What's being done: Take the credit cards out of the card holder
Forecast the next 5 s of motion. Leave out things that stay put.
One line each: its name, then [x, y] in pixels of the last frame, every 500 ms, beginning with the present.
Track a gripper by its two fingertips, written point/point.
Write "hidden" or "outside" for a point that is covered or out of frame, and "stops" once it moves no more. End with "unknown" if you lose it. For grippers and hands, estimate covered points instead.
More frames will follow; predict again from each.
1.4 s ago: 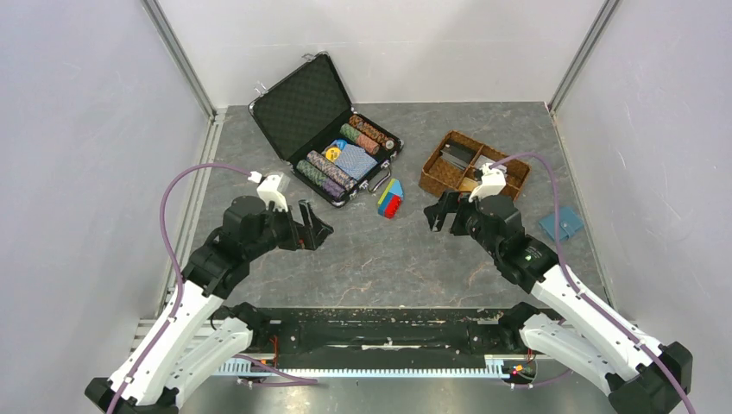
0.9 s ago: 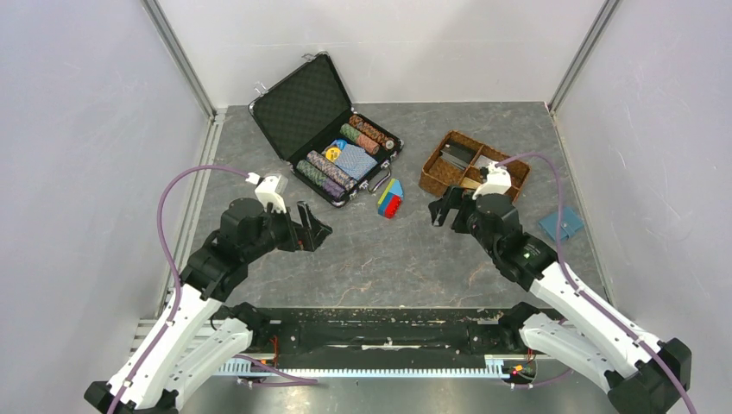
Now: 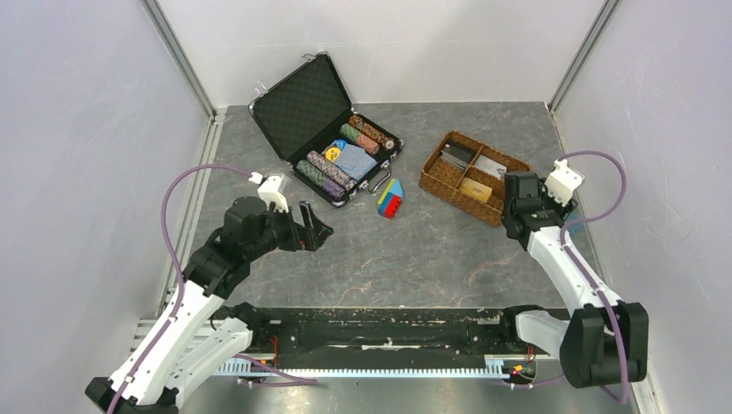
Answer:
blue card holder: [562, 224] [561, 225] [561, 226] [560, 226] [559, 229] [557, 232] [546, 243] [514, 253] [459, 262] [396, 279] [391, 281]
robot's right gripper: [550, 209]/[564, 220] [556, 228]/[572, 239] [555, 215]/[572, 227] [554, 205]/[580, 225] [553, 215]/[576, 237] [552, 218]/[570, 238] [538, 230]/[555, 250] [497, 241]/[517, 256] [448, 254]/[471, 261] [377, 280]/[403, 271] [374, 272]/[399, 259]

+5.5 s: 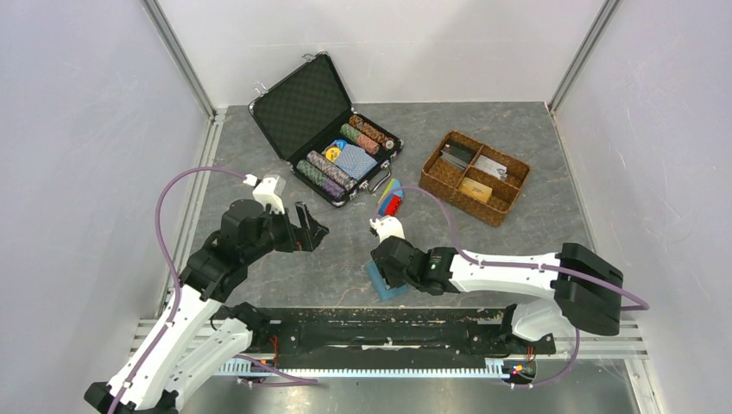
robot's left gripper: [299, 227]/[327, 228] [296, 230]/[325, 230] [308, 236]/[334, 236] [331, 260]/[351, 256] [348, 273]/[366, 268] [364, 277]/[369, 276] [367, 278]/[367, 278] [351, 272]/[370, 268] [360, 265]/[386, 267] [364, 276]/[393, 282] [368, 275]/[397, 282]
robot's right gripper: [383, 274]/[393, 268] [384, 276]/[388, 273] [384, 274]/[384, 274] [391, 280]/[391, 280] [383, 281]/[383, 281] [381, 284]/[381, 284] [390, 281]/[390, 281] [401, 281]/[401, 281] stops

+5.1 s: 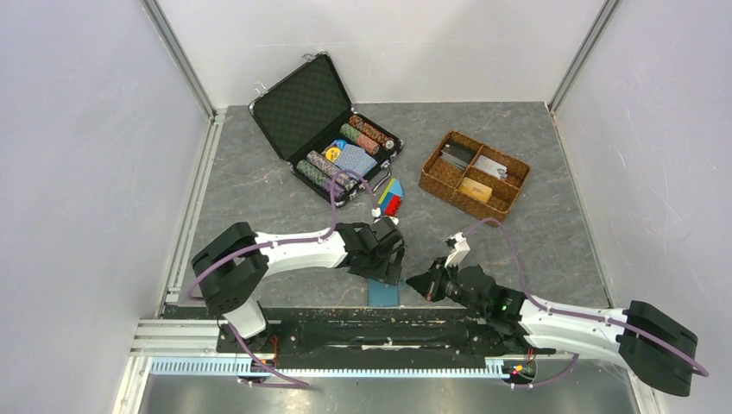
robot's left gripper: [368, 275]/[395, 282] [366, 272]/[388, 280] [371, 267]/[391, 274] [359, 275]/[369, 277] [367, 283]/[373, 284] [370, 286]/[375, 287] [373, 288]/[376, 289] [373, 289]/[375, 289] [365, 282]/[373, 282] [355, 272]/[376, 272] [358, 272]/[379, 272]
robot's right gripper: [407, 280]/[407, 280] [415, 276]/[415, 276] [413, 261]/[416, 261] [391, 278]/[395, 277] [392, 279]/[399, 277] [393, 283]/[401, 282] [392, 283]/[399, 281] [391, 282]/[397, 281] [385, 282]/[390, 280] [375, 284]/[379, 282] [368, 285]/[372, 283]

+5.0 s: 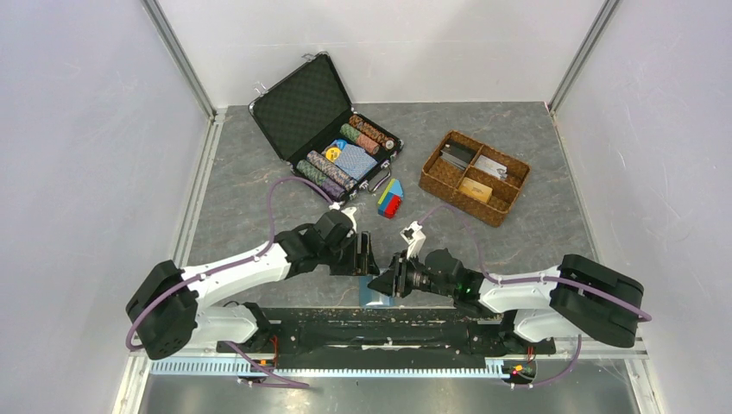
blue card holder: [375, 287] [365, 289] [359, 289] [360, 289] [369, 281] [377, 276] [382, 275] [387, 275] [385, 275] [381, 276] [379, 276]
robot's left gripper: [358, 272]/[378, 272] [353, 275]/[363, 275] [357, 275]/[357, 275] [357, 274]/[357, 274] [352, 264]/[352, 264] [345, 272]/[349, 272] [350, 263]/[362, 262] [374, 256]/[382, 255] [384, 260]/[390, 259] [367, 279]/[371, 278] [368, 281]/[372, 280]
robot's right gripper: [368, 285]/[372, 283] [366, 285]/[370, 283] [372, 288]/[378, 286] [372, 285]/[383, 282] [394, 275]/[394, 275] [413, 267]/[413, 267] [414, 267]/[415, 267] [411, 265]/[412, 265] [405, 264]/[406, 264] [407, 264]/[413, 263] [390, 257]/[399, 254]

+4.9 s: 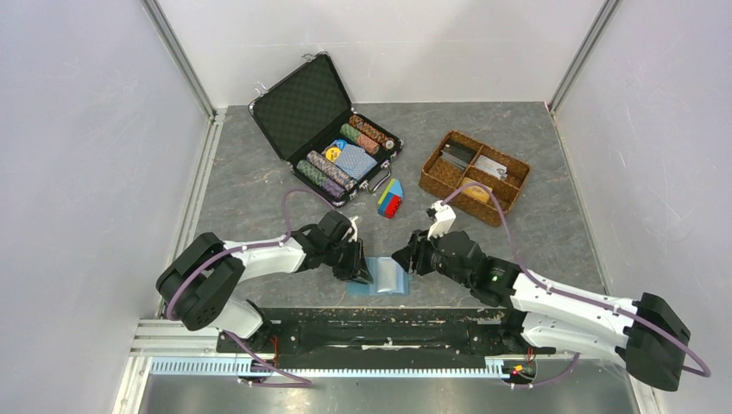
robot's left gripper: [368, 281]/[372, 280] [371, 281]/[374, 281] [371, 281]/[375, 281] [372, 282]/[376, 281] [372, 282]/[376, 281] [368, 282]/[373, 281] [363, 280]/[368, 279] [362, 283]/[367, 282] [363, 283]/[368, 283] [357, 279]/[363, 278] [339, 266]/[348, 264]
robot's right gripper: [393, 254]/[402, 252] [387, 274]/[397, 271] [396, 273]/[406, 271] [396, 274]/[404, 272] [394, 274]/[403, 272] [393, 271]/[403, 269] [391, 275]/[401, 273] [385, 275]/[396, 274] [375, 274]/[385, 272] [370, 279]/[378, 277] [367, 277]/[375, 275]

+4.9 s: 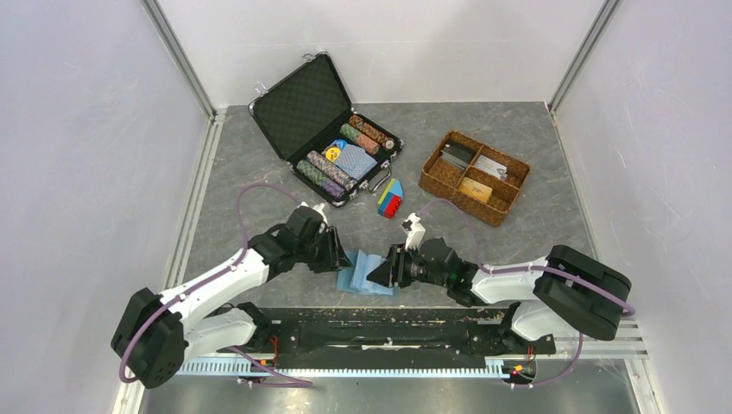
robot's left gripper: [341, 266]/[350, 264] [333, 267]/[343, 265] [332, 264]/[341, 261] [333, 263]/[343, 260] [347, 260]/[353, 258] [351, 269]/[355, 268] [350, 275]/[355, 273] [352, 277]/[356, 275] stops
robot's right gripper: [367, 277]/[375, 275] [358, 273]/[366, 271] [347, 275]/[357, 272] [347, 278]/[354, 275] [352, 284]/[359, 280] [358, 281]/[366, 278] [376, 276]/[385, 274] [383, 268]/[392, 267] [384, 266]/[392, 264] [381, 269]/[388, 267] [371, 270]/[378, 268]

